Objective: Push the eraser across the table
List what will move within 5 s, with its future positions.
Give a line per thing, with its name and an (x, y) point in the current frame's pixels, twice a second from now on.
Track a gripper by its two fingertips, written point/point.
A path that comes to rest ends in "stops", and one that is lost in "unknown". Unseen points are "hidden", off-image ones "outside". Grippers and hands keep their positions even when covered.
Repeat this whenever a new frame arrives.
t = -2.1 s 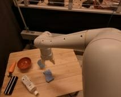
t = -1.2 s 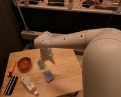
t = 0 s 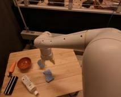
robot's right gripper: (42, 64)/(54, 63) (34, 64)/(46, 61) (24, 67)/(32, 63) (21, 71)/(22, 71) (21, 77)/(21, 77) (17, 80)/(18, 79) (15, 80)/(16, 79) (14, 74)/(15, 73) (13, 73)/(14, 72) (14, 72)/(15, 71) (14, 76)/(15, 75)

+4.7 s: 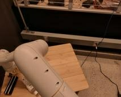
black eraser with white stripes: (11, 85) (10, 88) (9, 90) (7, 93) (4, 96) (4, 96) (4, 96) (4, 96) (4, 96) (4, 96) hidden
robot's right gripper: (14, 73)/(15, 72) (15, 78)/(15, 77) (14, 82)/(15, 81) (7, 87)/(8, 87) (2, 93)/(3, 92) (6, 81)/(6, 80) (8, 82)/(9, 81) (8, 86)/(8, 85) (8, 86)/(9, 85) (6, 90)/(7, 89) outside

